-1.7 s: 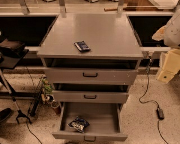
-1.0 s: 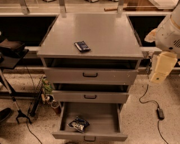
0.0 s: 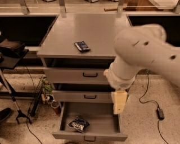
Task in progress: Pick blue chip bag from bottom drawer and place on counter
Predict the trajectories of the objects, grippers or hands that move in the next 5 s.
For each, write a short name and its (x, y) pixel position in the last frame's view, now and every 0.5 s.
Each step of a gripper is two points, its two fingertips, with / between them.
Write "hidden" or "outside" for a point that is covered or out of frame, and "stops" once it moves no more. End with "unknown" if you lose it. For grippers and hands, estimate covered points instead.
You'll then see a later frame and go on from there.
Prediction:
robot gripper with yellow fingers: (117, 113)/(104, 74) (106, 126)/(92, 90) (97, 132)/(86, 99) (88, 135)/(83, 105) (80, 138)/(80, 111) (76, 138)/(82, 113) (75, 137)/(82, 114) (75, 136)/(83, 114) (77, 132)/(87, 115) (80, 129)/(88, 117) (79, 127)/(90, 119)

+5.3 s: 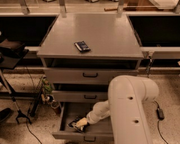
blue chip bag: (79, 124) (79, 124) (79, 124) (79, 125) (78, 125) (79, 126) (80, 126) (82, 127) (85, 123) (89, 119) (94, 120)
robot gripper with yellow fingers: (76, 125)/(91, 120) (74, 124)/(91, 121) (72, 124)/(91, 122) (71, 124)/(90, 123) (71, 125)/(87, 123) (74, 125)/(85, 124) (76, 125)/(82, 125) (79, 127)/(85, 126) (82, 124)/(88, 123) (86, 120)/(91, 119) (92, 121)/(97, 120)

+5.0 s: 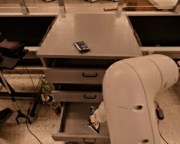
blue chip bag: (94, 120) (101, 120) (107, 117) (113, 112) (118, 104) (119, 105) (120, 105) (126, 96) (122, 74) (116, 50) (117, 32)
robot gripper with yellow fingers: (92, 121)/(97, 120) (98, 121)/(104, 120) (103, 117)/(110, 116) (110, 112)/(117, 112) (114, 104)/(122, 103) (115, 105)/(123, 104) (117, 105)/(124, 104) (123, 97)/(131, 95) (118, 75)/(127, 73) (113, 51)/(122, 49) (112, 31)/(125, 32)

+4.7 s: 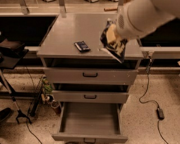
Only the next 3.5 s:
blue chip bag: (114, 41) (118, 28) (127, 25) (127, 26) (121, 29) (113, 33) (107, 37) (102, 41)
robot gripper with yellow fingers: (110, 41)/(120, 40) (113, 26)/(128, 28) (122, 22)/(138, 26) (122, 23)/(136, 28) (116, 26)/(130, 31) (108, 30)/(121, 33) (101, 32)/(116, 35) (92, 33)/(119, 37)

